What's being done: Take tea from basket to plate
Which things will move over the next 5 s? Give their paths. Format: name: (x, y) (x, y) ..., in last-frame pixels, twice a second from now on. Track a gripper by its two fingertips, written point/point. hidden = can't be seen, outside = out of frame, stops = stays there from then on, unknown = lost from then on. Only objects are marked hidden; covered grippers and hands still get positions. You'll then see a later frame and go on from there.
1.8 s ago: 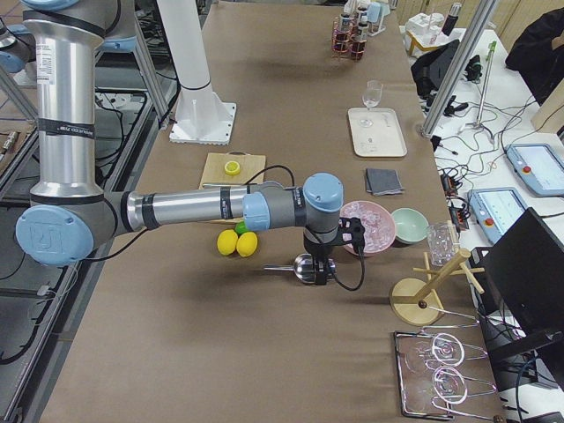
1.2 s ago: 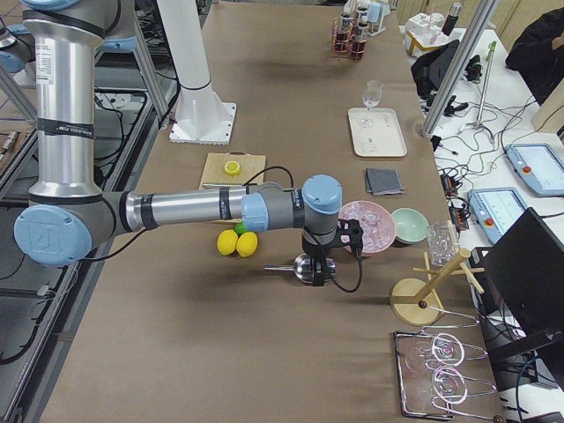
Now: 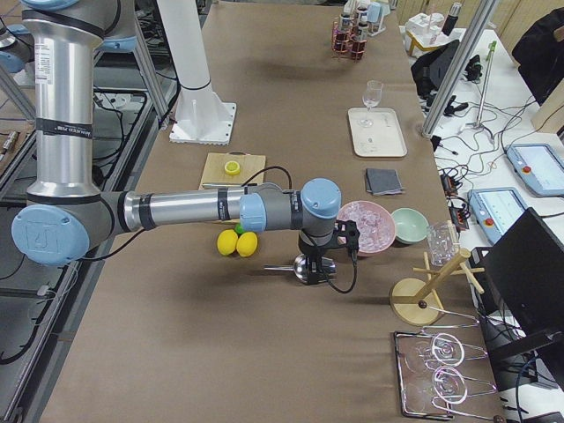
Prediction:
robot's right gripper: (310, 250)/(311, 279) (318, 236)/(320, 265) (344, 196)/(348, 222) (350, 162)/(356, 185) (352, 149)/(360, 173) stops

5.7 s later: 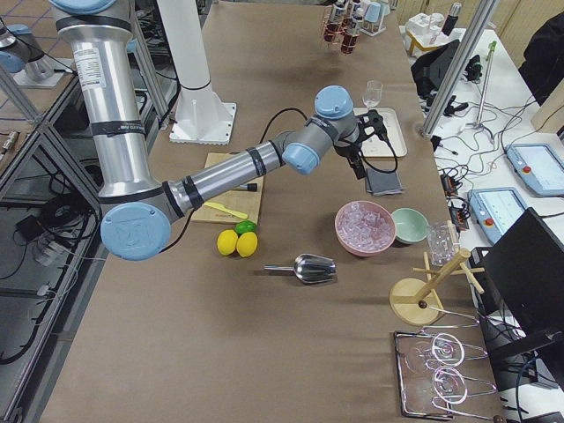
tea bottle with white cap: (351, 32) (350, 44) (349, 56) (347, 67) (341, 74) (335, 83) (326, 92) (318, 102) (314, 109) (311, 115) (312, 116)
copper wire basket: (341, 28) (339, 40) (338, 52) (335, 63) (330, 70) (324, 79) (317, 89) (309, 99) (304, 106) (300, 113) (300, 113)
tea bottle with white cap: (334, 21) (332, 33) (330, 46) (327, 57) (321, 63) (314, 72) (306, 82) (298, 92) (293, 99) (291, 106) (291, 106)
tea bottle with white cap: (352, 17) (350, 27) (348, 38) (345, 48) (340, 54) (334, 62) (326, 73) (318, 83) (313, 91) (310, 96) (310, 97)
robot's left gripper: outside outside (352, 6)/(347, 7) (343, 17)/(338, 18) (337, 22)/(332, 23) (327, 34)/(322, 35) (319, 46)/(314, 46) (315, 54)/(310, 54) (310, 62)/(304, 62) (308, 65)/(302, 66) (307, 66)/(302, 66)
robot's right gripper: (350, 153)/(361, 176) (351, 154)/(362, 176) (353, 150)/(364, 173) (358, 141)/(371, 162) (360, 127)/(375, 147) (357, 115)/(374, 133) (350, 104)/(368, 122) (337, 95)/(352, 112) (326, 89)/(341, 107) (323, 87)/(337, 104) (324, 85)/(337, 102)

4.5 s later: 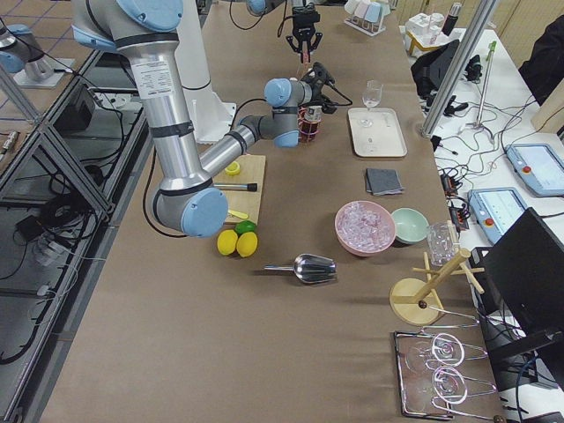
robot's right gripper: (323, 87)/(337, 105) (324, 85)/(337, 102) (322, 83)/(335, 100) (315, 85)/(328, 101) (311, 89)/(324, 102) (312, 91)/(326, 102) (317, 94)/(326, 101) (317, 93)/(326, 101) (317, 94)/(326, 101) (317, 94)/(325, 101) (312, 93)/(321, 101)

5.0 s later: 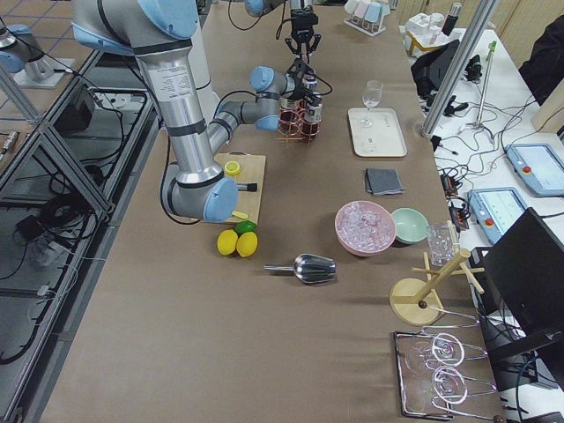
tea bottle with white cap: (311, 115) (310, 115) (309, 113) (308, 108) (308, 104) (313, 100) (318, 96) (326, 93) (343, 96) (361, 99) (377, 103)
robot's right gripper: (312, 93)/(321, 101) (313, 94)/(320, 99) (314, 95)/(319, 98) (309, 85)/(315, 88) (309, 82)/(314, 85) (312, 78)/(318, 81) (317, 71)/(324, 75) (326, 66)/(333, 70) (343, 77)/(349, 81) (363, 76)/(370, 80) (384, 75)/(390, 80)

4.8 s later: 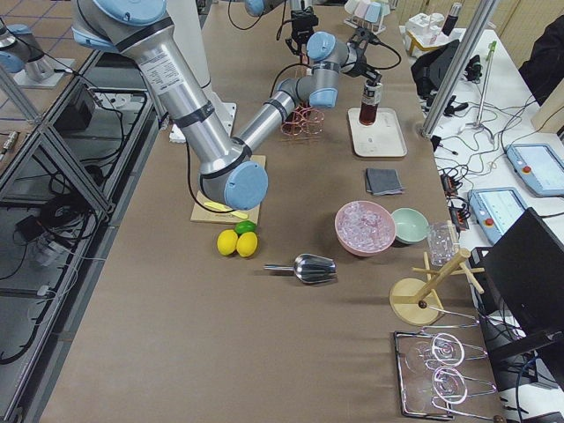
tea bottle with white cap: (370, 100) (384, 106) (384, 112) (383, 117) (382, 120) (381, 122) stops
copper wire basket: (301, 114) (300, 114) (300, 113) (300, 112) (310, 102) (322, 89) (331, 66) (335, 49) (336, 40) (338, 32) (341, 32)
tea bottle with white cap: (291, 107) (289, 107) (290, 106) (291, 105) (301, 97) (315, 84) (324, 63) (329, 46) (329, 36) (329, 29) (332, 28)
tea bottle with white cap: (308, 95) (308, 95) (309, 94) (309, 94) (319, 85) (332, 73) (341, 53) (345, 38) (344, 29) (344, 22) (349, 22)
robot's left gripper: (307, 67)/(301, 68) (307, 68)/(301, 68) (307, 68)/(301, 69) (308, 67)/(303, 68) (315, 59)/(310, 60) (327, 44)/(322, 45) (341, 21)/(336, 22) (347, 3)/(342, 4) outside outside outside
robot's right gripper: (375, 74)/(381, 78) (390, 80)/(396, 84) (393, 90)/(398, 95) (389, 95)/(395, 100) (389, 94)/(394, 98) (387, 98)/(393, 102) stops

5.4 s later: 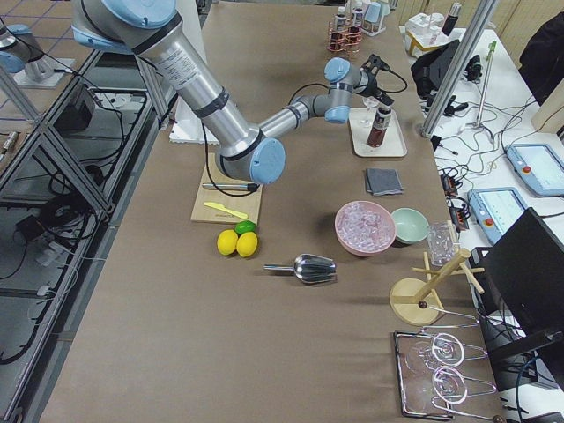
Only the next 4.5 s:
robot's right gripper: (379, 91)/(392, 102) (374, 85)/(388, 96) (360, 99)/(373, 113) (356, 146)/(364, 166) (358, 199)/(362, 223) (326, 254)/(329, 284) (306, 279)/(308, 311) (306, 281)/(306, 313) (299, 282)/(299, 314) (298, 279)/(298, 311)

